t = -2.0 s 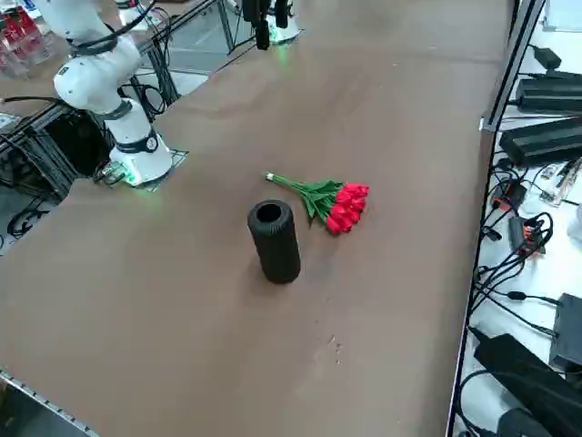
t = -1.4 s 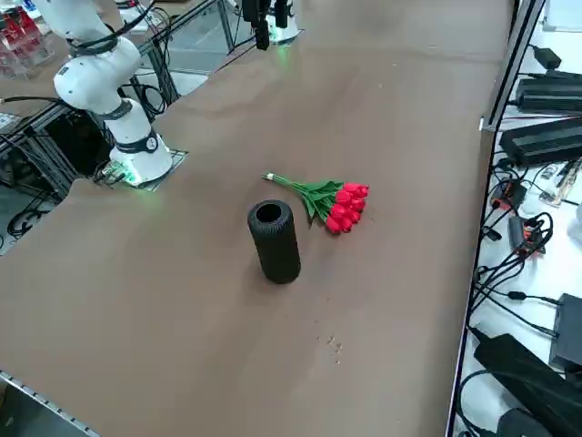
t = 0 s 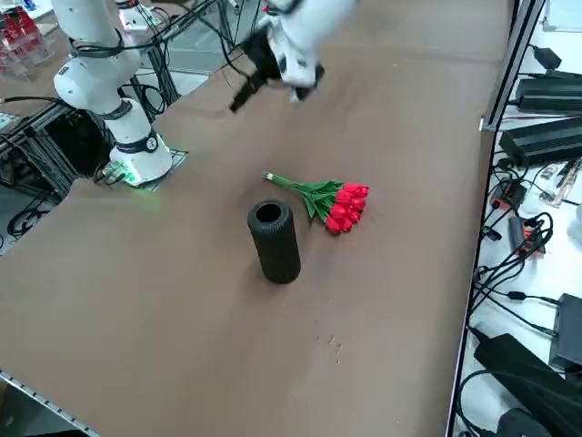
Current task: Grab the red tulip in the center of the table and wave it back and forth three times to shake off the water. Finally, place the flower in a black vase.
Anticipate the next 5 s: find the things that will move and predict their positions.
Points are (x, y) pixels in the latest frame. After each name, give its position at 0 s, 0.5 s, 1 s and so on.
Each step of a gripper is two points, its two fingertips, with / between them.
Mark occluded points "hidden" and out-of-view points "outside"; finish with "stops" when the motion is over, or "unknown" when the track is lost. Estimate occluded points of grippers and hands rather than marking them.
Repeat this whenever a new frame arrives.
red tulip bouquet: (327, 201) (327, 201) (327, 201) (327, 201) (327, 201) (327, 201) (328, 201) (328, 201) (334, 196) (355, 175) (364, 133)
gripper: (233, 108)/(251, 89) (272, 151)/(289, 130) (286, 179)/(304, 158) (288, 191)/(305, 171) (290, 197)/(306, 179) (293, 197)/(305, 183) (296, 194)/(302, 188) (298, 193)/(301, 190) (301, 191)/(304, 188) (319, 177)/(322, 173) (339, 153)/(343, 150)

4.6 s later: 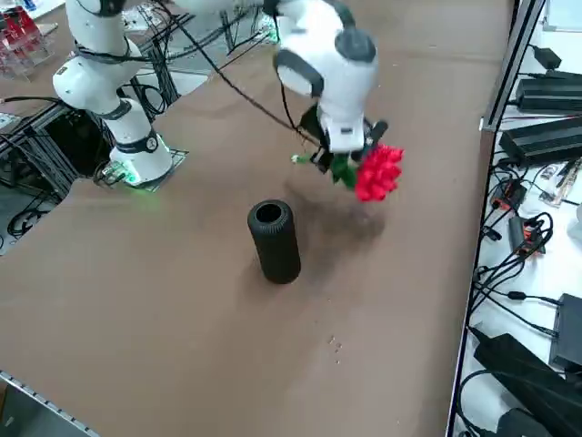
red tulip bouquet: (360, 169) (366, 121) (371, 72) (378, 50) (384, 37) (390, 24) (357, 38) (330, 36) (323, 31) (335, 28) (348, 25)
gripper: (324, 169)/(327, 165) (342, 150)/(346, 146) (342, 134)/(348, 129) (314, 120)/(321, 116) (363, 62)/(367, 58) outside (372, 14)/(377, 11) (311, 76)/(318, 72) (338, 52)/(343, 48) outside outside

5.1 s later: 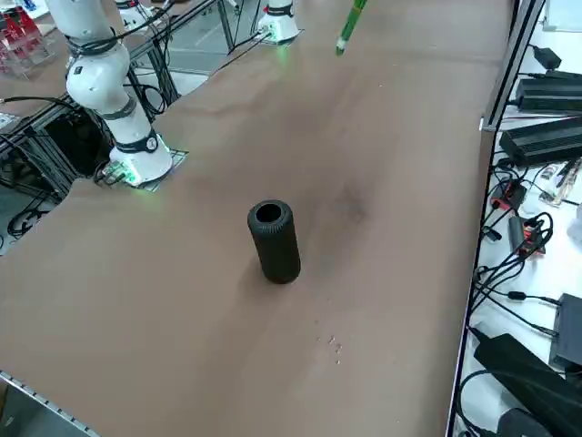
red tulip bouquet: (351, 25) (340, 27) (328, 29) (325, 30) (324, 32) (322, 35) (315, 43) (307, 51) (293, 74) (276, 102) (268, 124)
gripper: outside (320, 47)/(326, 44) (296, 78)/(302, 74) (358, 19)/(362, 16) (351, 2)/(355, 0) (322, 29)/(328, 27) (272, 68)/(280, 66) (290, 107)/(297, 104) (281, 155)/(288, 151) (270, 173)/(276, 169) (268, 178)/(274, 174)

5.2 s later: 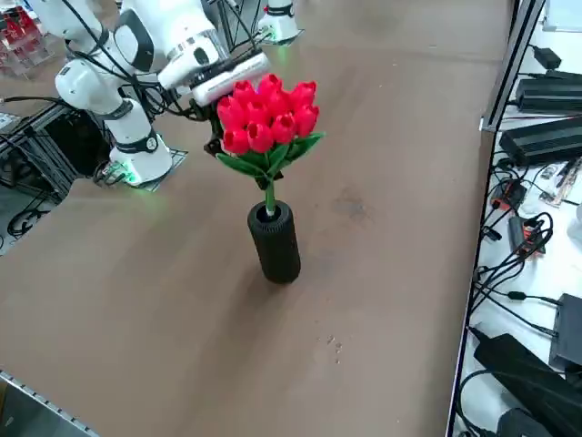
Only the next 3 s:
red tulip bouquet: (269, 133) (287, 167) (296, 192) (280, 190) (267, 188) stops
gripper: (270, 186)/(275, 182) (275, 204)/(282, 199) (263, 204)/(293, 184) (231, 167)/(268, 145) (217, 97)/(250, 81) (252, 61)/(272, 42) (273, 45)/(287, 24)

